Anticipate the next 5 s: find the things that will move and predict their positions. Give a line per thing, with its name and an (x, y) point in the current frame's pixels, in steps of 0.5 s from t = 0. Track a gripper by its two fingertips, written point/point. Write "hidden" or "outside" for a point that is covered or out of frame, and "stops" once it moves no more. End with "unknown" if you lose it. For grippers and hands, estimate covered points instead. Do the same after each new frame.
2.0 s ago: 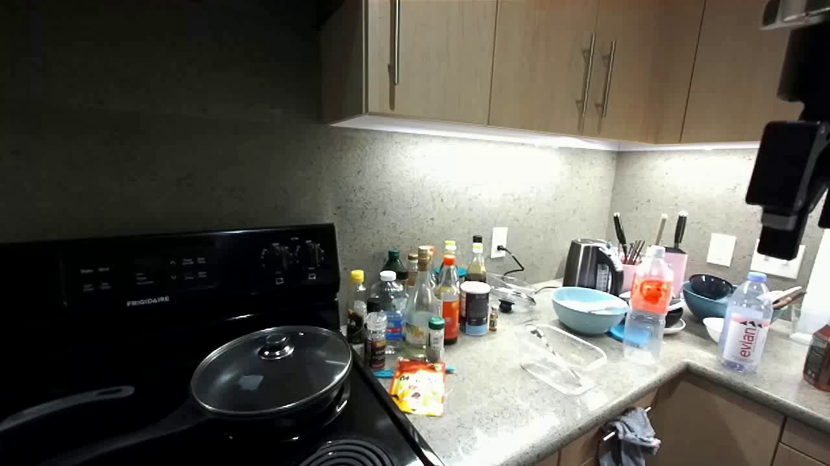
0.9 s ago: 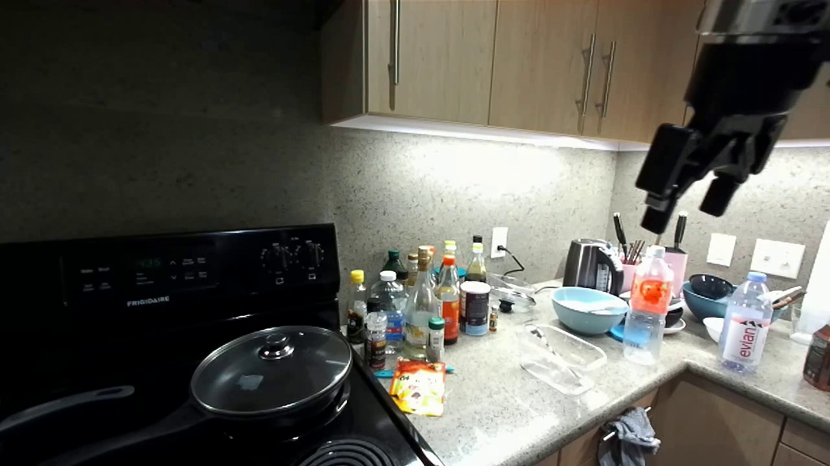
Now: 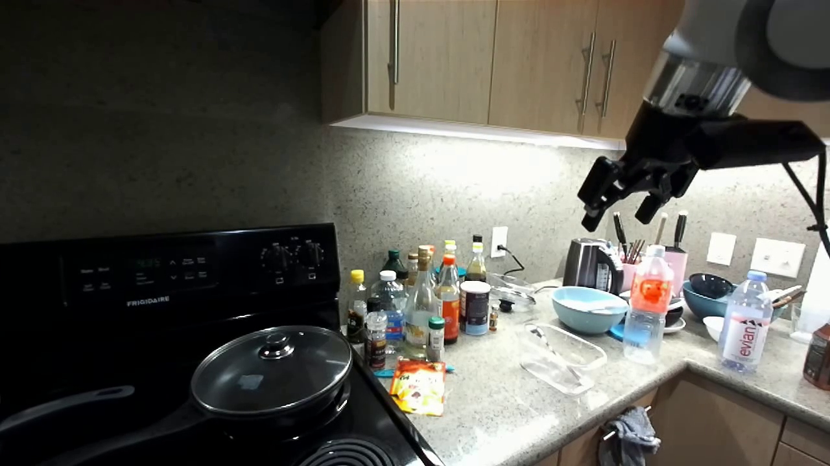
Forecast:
gripper: (640, 222)/(590, 229) (648, 248)/(600, 255) (639, 260)/(593, 265) (618, 266)/(575, 268) (591, 253)/(552, 256) (572, 250)/(534, 252) (584, 292)/(546, 293) (601, 324)/(562, 326) (597, 331)/(559, 334) (582, 343)/(548, 348) (569, 340)/(538, 346)

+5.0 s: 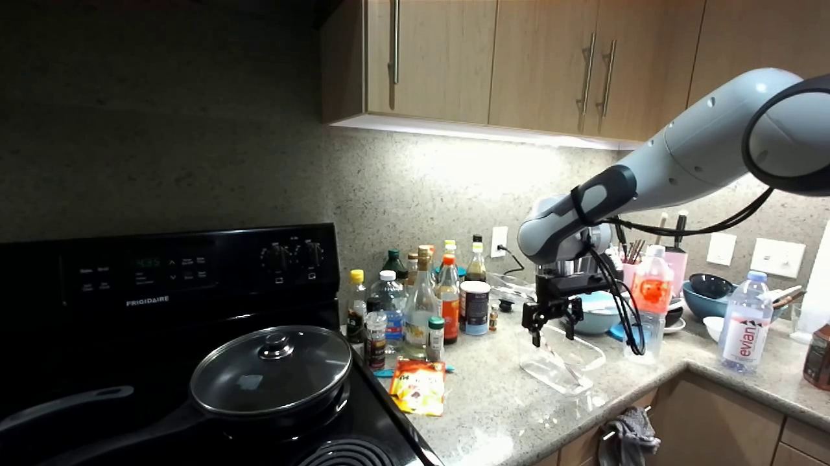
clear plastic container: (562, 359) (562, 359) (563, 360) (565, 360) (560, 361) (560, 361) (561, 361) (572, 358) (582, 354) stops
metal spoon: (555, 355) (555, 355) (556, 356) (561, 358) (559, 359) (559, 359) (560, 359) (572, 358) (582, 355) stops
gripper: (569, 340)/(538, 346) (574, 342)/(543, 349) (591, 353)/(559, 359) (593, 357)/(560, 363) (572, 361)/(548, 365) (564, 361)/(556, 362) (562, 363)/(558, 364) (591, 367)/(572, 371) (598, 365)/(578, 368) (595, 367)/(587, 368) (593, 368)/(593, 368)

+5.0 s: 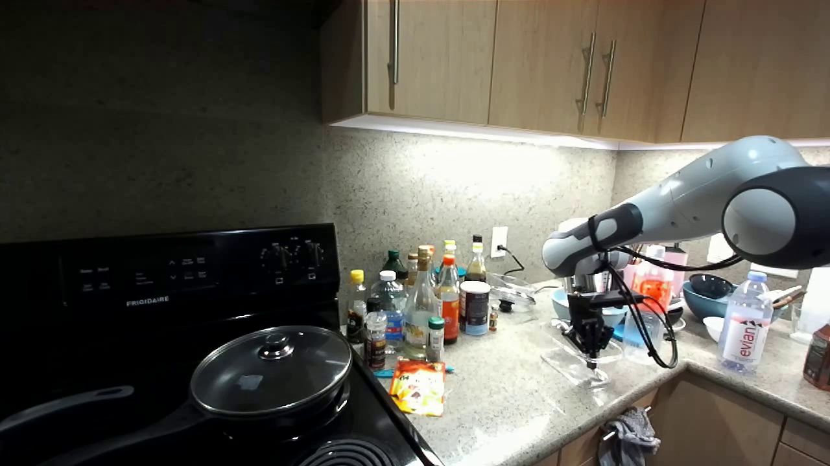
clear plastic container: (581, 352) (580, 353) (564, 346) stops
metal spoon: (580, 352) (575, 349) (564, 343) stops
gripper: (593, 368)/(593, 368) (570, 341)/(557, 344) (545, 308)/(520, 316) (553, 313)/(524, 319) (563, 326)/(531, 331) (563, 329)/(531, 333) (566, 341)/(535, 343) (554, 345)/(539, 344) (550, 342)/(542, 341) (551, 330)/(530, 330) (557, 328)/(527, 328)

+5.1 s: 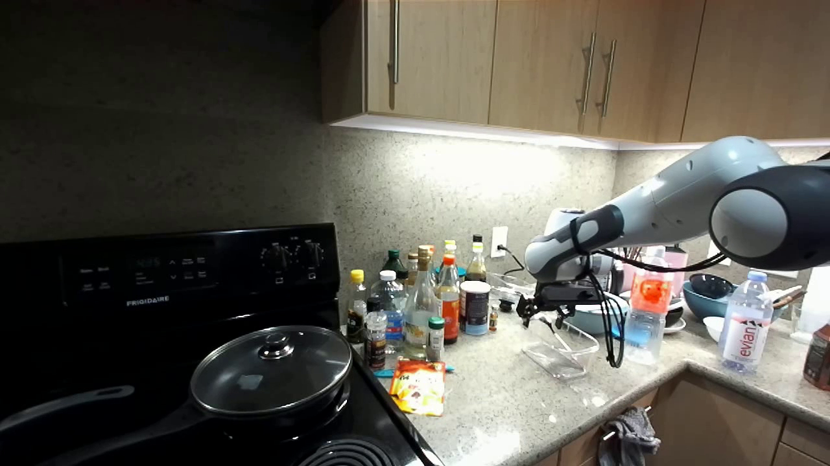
gripper: (557, 328)/(526, 328) (557, 328)/(526, 328) (571, 320)/(541, 320) (595, 307)/(564, 306) (588, 305)/(557, 304) (584, 310)/(553, 310) (574, 315)/(543, 317) (570, 309)/(539, 313) (557, 290)/(528, 295) stops

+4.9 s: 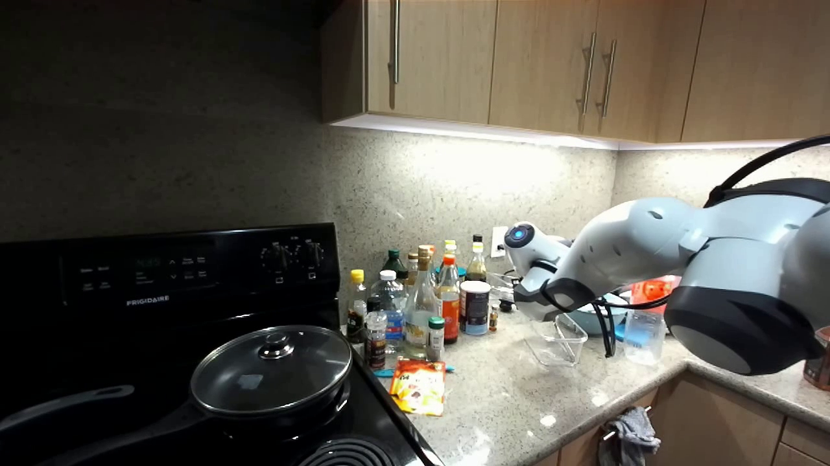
gripper: (559, 290)/(529, 295) (566, 282)/(536, 286) (565, 292)/(534, 295) (563, 308)/(531, 310) (559, 312)/(527, 313) (557, 309)/(525, 309) (559, 311)/(527, 311) (562, 316)/(531, 315) (564, 322)/(532, 321) stops

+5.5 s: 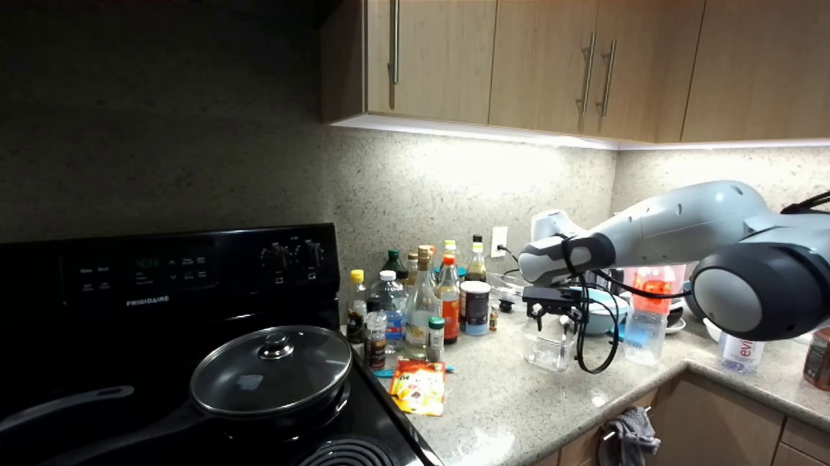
metal spoon: (564, 339) (561, 339) (552, 336) (540, 322) (542, 296) (544, 291) (541, 302) (537, 313) (535, 322) (535, 327) (536, 331)
gripper: (576, 335)/(543, 330) (566, 335)/(544, 331) (552, 334)/(548, 333) (538, 315)/(537, 315) (511, 276)/(510, 276) (518, 267)/(517, 267) (507, 275)/(506, 276) (520, 278)/(516, 278) (563, 271)/(544, 272) (572, 285)/(543, 286) (576, 298)/(547, 299)

